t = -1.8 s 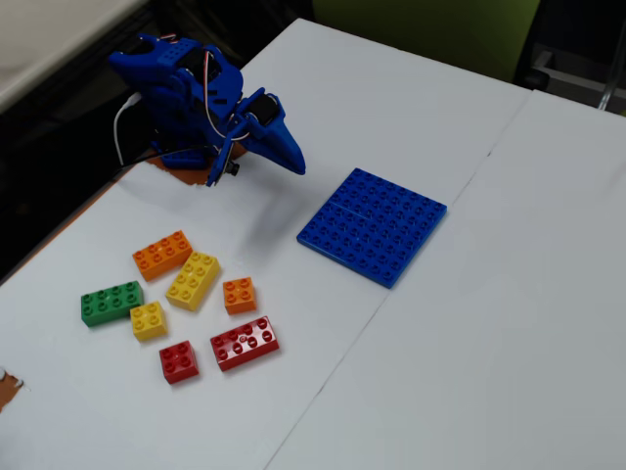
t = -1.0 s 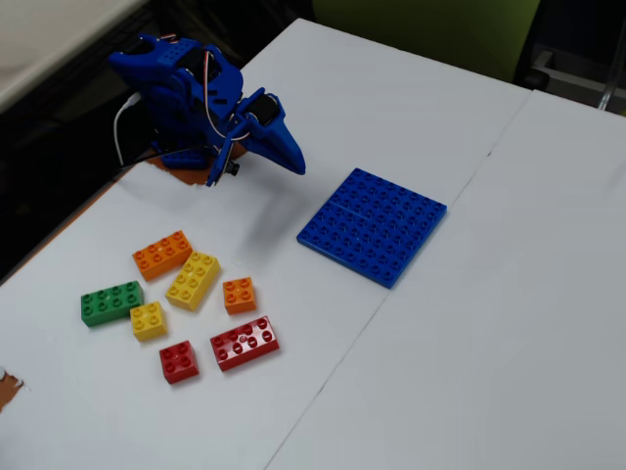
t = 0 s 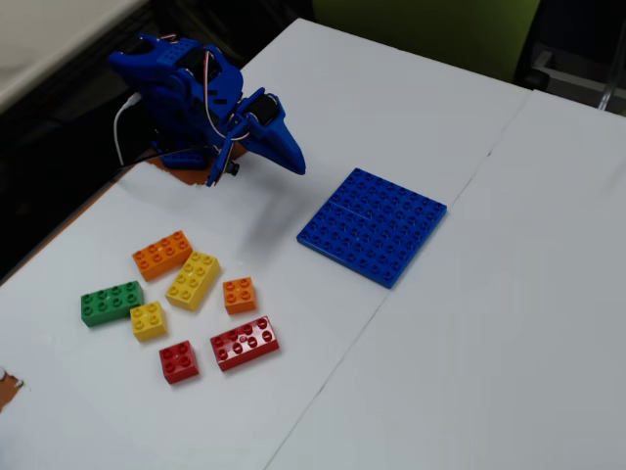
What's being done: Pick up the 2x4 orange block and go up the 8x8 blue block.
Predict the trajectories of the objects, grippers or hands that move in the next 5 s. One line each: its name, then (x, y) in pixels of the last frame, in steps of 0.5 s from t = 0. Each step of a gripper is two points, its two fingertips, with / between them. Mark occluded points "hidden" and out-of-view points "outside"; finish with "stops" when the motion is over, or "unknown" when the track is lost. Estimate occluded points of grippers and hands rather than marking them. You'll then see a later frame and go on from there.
blue robot gripper: (301, 174)/(303, 172) (299, 176)/(303, 172) (284, 179)/(291, 172) (246, 186)/(257, 175) (197, 201)/(219, 182) (165, 218)/(187, 196) (151, 249)/(167, 223) (156, 254)/(169, 225) (166, 229)/(177, 212) (174, 217)/(182, 209) (181, 211)/(186, 209)

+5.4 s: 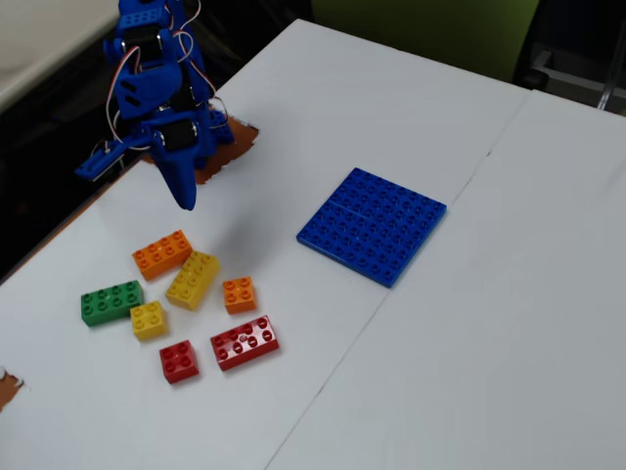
orange 2x4 block: (162, 255) (162, 255) (162, 255) (162, 255) (163, 253) (182, 240) (265, 209) (348, 178) (360, 173) (356, 175) (358, 178)
blue robot gripper: (187, 207)/(190, 210) (174, 203)/(182, 222) (167, 214)/(182, 241) (162, 232)/(177, 258) (159, 246)/(172, 267) (178, 234)/(191, 251) (256, 211)/(276, 212) (335, 188)/(361, 174) (346, 184)/(373, 167) stops

